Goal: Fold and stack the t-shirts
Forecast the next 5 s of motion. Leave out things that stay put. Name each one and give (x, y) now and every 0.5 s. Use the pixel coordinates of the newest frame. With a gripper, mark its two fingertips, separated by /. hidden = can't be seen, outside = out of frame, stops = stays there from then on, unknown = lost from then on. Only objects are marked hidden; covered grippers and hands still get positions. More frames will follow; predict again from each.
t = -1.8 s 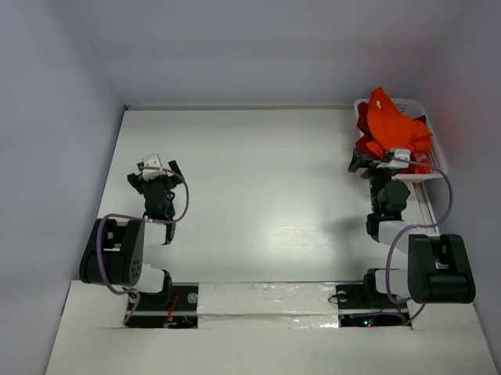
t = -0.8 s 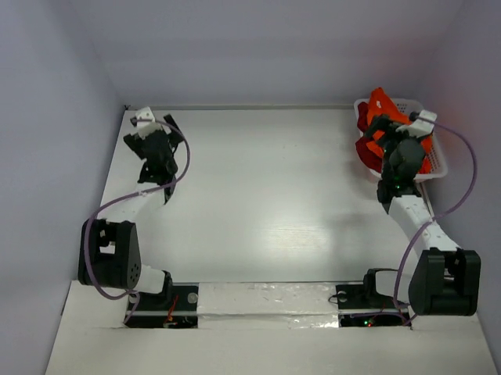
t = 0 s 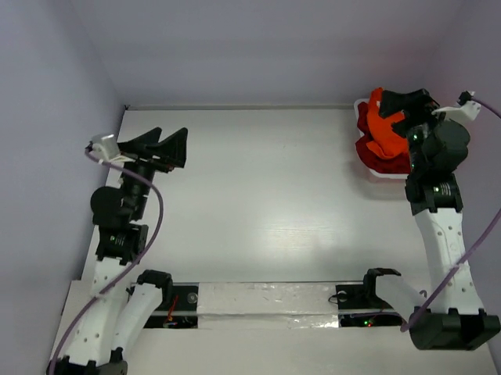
robot's left gripper: (161, 126)/(186, 125) (186, 112)/(209, 109) (197, 124)/(216, 117) (202, 122)/(219, 113) (178, 131)/(202, 118) (180, 137)/(204, 123) (180, 139)/(203, 125) stops
robot's right gripper: (385, 89)/(406, 105) (394, 74)/(416, 89) (404, 75)/(423, 94) (419, 66)/(439, 89) (381, 89)/(399, 101) (382, 98)/(399, 110) (394, 114)/(408, 126) (401, 108)/(413, 121) (397, 131)/(407, 143) (406, 127)/(412, 136) (399, 129)/(409, 141)

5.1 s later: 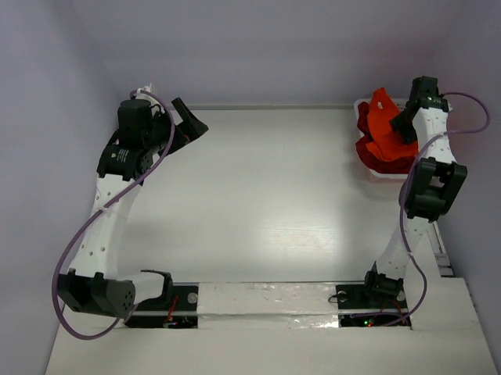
orange t-shirt: (395, 130) (395, 130) (398, 133) (340, 136) (282, 192) (244, 229) (248, 222) (250, 218) (251, 212) stops
robot's left gripper: (182, 141)/(206, 127) (182, 141)/(206, 127) (184, 154)/(207, 139) (182, 162)/(204, 147) (185, 188)/(205, 173) (171, 182)/(192, 166) (172, 184)/(194, 168) (173, 185)/(195, 170) (173, 191)/(194, 176) (173, 195)/(194, 180) (173, 199)/(194, 185)
robot's right gripper: (398, 131)/(407, 142) (401, 139)/(401, 139) (404, 117)/(404, 117) (340, 109)/(340, 109) (262, 156)/(262, 156) (246, 166)/(246, 166) (241, 168)/(241, 168) (241, 181)/(241, 181) (253, 158)/(253, 158) (256, 172)/(256, 171) (252, 150)/(276, 148)

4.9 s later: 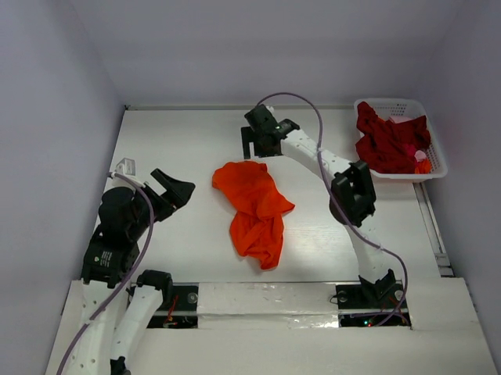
robot's right gripper: (251, 155)/(275, 152) (277, 165)/(294, 168) (271, 188)/(283, 198) (280, 180)/(289, 193) (283, 188)/(291, 202) (290, 200)/(298, 215) (283, 196)/(290, 210) (288, 201)/(294, 212) (289, 200)/(294, 211) (288, 201)/(291, 208) (291, 207)/(292, 208)

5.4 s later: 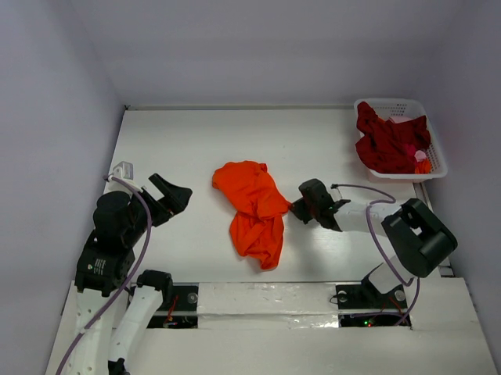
orange t-shirt: (253, 209) (257, 205) (262, 200) (270, 191) (278, 181) (276, 185) (286, 212) (280, 216) (276, 208) (274, 211) (258, 225)
robot's left gripper: (168, 202)/(191, 189) (169, 203)/(192, 189) (174, 208)/(196, 194) (188, 214)/(207, 202) (210, 221)/(223, 214) (221, 232)/(229, 229) (224, 224)/(229, 222) (224, 225)/(227, 225) (221, 234)/(226, 232) (225, 235)/(230, 231) (219, 229)/(225, 226)
robot's right gripper: (291, 207)/(291, 207) (293, 157)/(293, 157) (283, 126)/(283, 126) (272, 100)/(272, 100) (270, 70)/(270, 70) (282, 90)/(282, 90) (317, 113)/(317, 113) (286, 105)/(286, 105) (261, 84)/(261, 84) (273, 98)/(273, 98) (195, 141)/(195, 141)

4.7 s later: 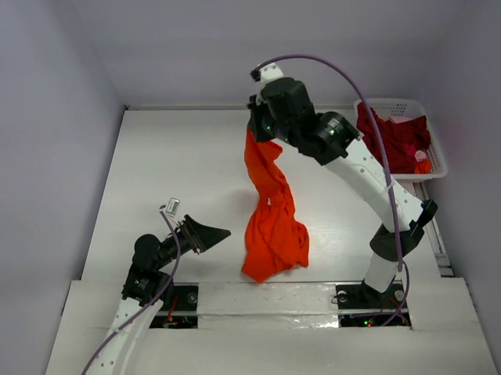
orange t-shirt: (273, 215) (250, 230) (261, 217) (273, 204) (279, 198) (282, 198) stops
robot's left gripper: (225, 232)/(229, 230) (213, 226)/(220, 225) (217, 233)/(225, 228) (217, 233)/(225, 228) (217, 234)/(225, 229) (217, 236)/(225, 230) (217, 237)/(225, 231) (218, 237)/(225, 230) (221, 238)/(227, 230) (223, 240)/(230, 231) (237, 229)/(241, 221)
robot's right gripper: (248, 123)/(248, 123) (175, 160)/(175, 160) (227, 108)/(227, 108) (294, 81)/(294, 81) (324, 88)/(324, 88) (337, 92)/(337, 92) (348, 103)/(348, 103) (340, 118)/(340, 118) (337, 126)/(337, 126) (337, 124)/(337, 124) (331, 123)/(331, 123)

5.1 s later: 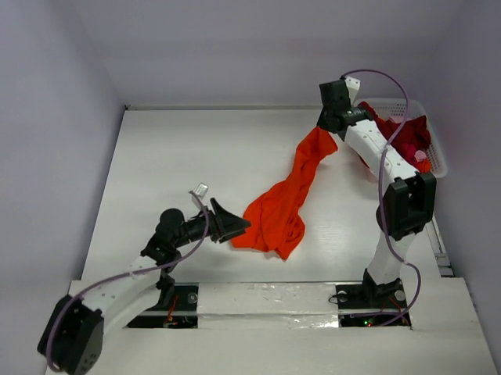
orange t-shirt: (283, 202) (282, 204) (277, 211) (275, 216) (272, 215) stops
robot's left gripper: (244, 229)/(250, 222) (271, 217)/(281, 214) (270, 188)/(285, 185) (233, 175)/(245, 169) (222, 163)/(236, 158) (215, 165)/(228, 157) (216, 183)/(229, 176) (220, 214)/(231, 204) (218, 229)/(231, 216) (227, 223)/(243, 211) (234, 221)/(249, 211)
robot's right gripper: (328, 123)/(328, 123) (311, 123)/(311, 123) (297, 137)/(297, 137) (275, 153)/(275, 153) (251, 184)/(251, 184) (230, 219)/(246, 214) (230, 201)/(256, 196) (249, 160)/(279, 161) (250, 163)/(280, 164) (253, 161)/(282, 163) (256, 162)/(285, 164)

